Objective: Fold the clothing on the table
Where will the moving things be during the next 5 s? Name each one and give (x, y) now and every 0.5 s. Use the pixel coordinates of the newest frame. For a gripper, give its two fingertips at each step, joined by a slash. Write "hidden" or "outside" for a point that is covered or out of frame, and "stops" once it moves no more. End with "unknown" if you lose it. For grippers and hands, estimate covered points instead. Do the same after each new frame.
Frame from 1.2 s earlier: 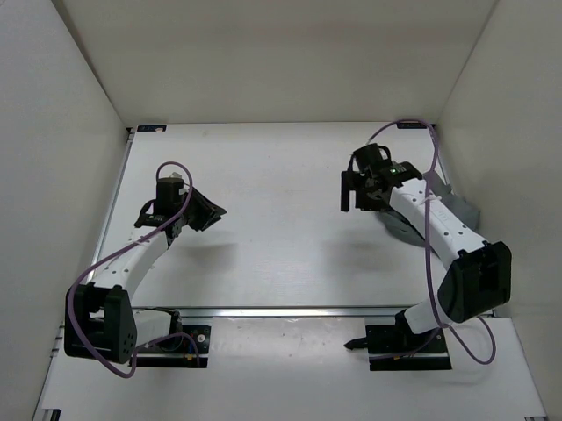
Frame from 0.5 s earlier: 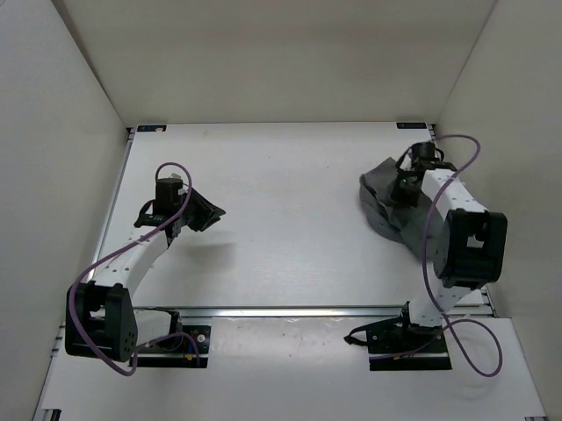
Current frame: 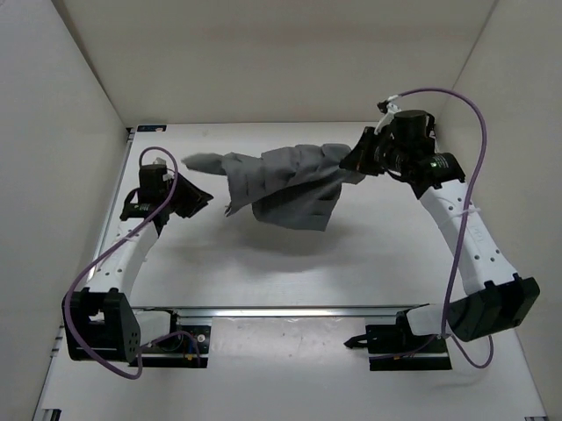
grey pleated skirt: (285, 182) (301, 228) (304, 236) (312, 199) (299, 204) (286, 221) (286, 220) (290, 189) (289, 162) (288, 171) (294, 186)
left gripper: (213, 197)/(207, 204) (245, 214)/(233, 221) (282, 231)/(272, 235) (266, 191)/(261, 195) (243, 191)/(234, 198) (233, 231)/(218, 239) (232, 262)/(219, 267) (241, 211)/(235, 215) (239, 192)/(233, 196) (235, 203)/(230, 206) (237, 191)/(233, 195)
right gripper: (339, 165)/(344, 169) (337, 214)/(343, 216) (336, 218)/(342, 219) (364, 189)/(370, 193) (348, 194)/(359, 198) (334, 236)/(351, 239) (338, 274)/(352, 276) (333, 220)/(339, 222) (338, 190)/(345, 193) (343, 201)/(350, 205) (345, 193)/(354, 197)

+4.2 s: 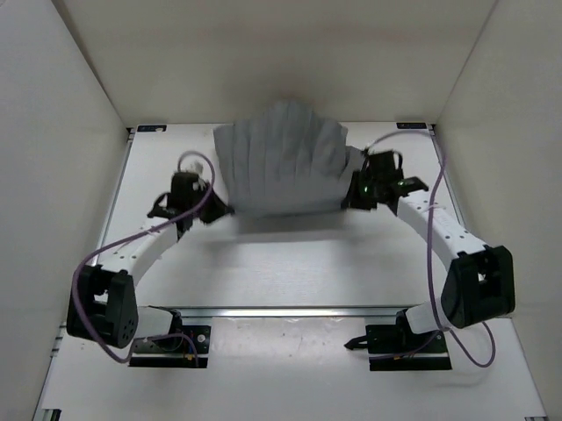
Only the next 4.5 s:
grey pleated skirt: (285, 162) (291, 177) (296, 192) (299, 204) (294, 198) (297, 196) (310, 216) (286, 221) (283, 222) (298, 218)
left gripper: (234, 210)/(229, 213) (236, 198)/(231, 202) (239, 186)/(234, 190) (240, 179)/(233, 185) (234, 197)/(222, 210) (237, 210)/(232, 212) (259, 242)/(253, 244) (255, 238)/(249, 241) (245, 238)/(238, 245) (217, 220)/(210, 228)
right gripper: (342, 206)/(348, 209) (343, 198)/(352, 202) (345, 189)/(356, 195) (348, 188)/(360, 195) (351, 220)/(363, 230) (353, 216)/(359, 218) (367, 205)/(373, 207) (275, 229)/(281, 229) (257, 243)/(264, 243) (258, 234)/(271, 233)

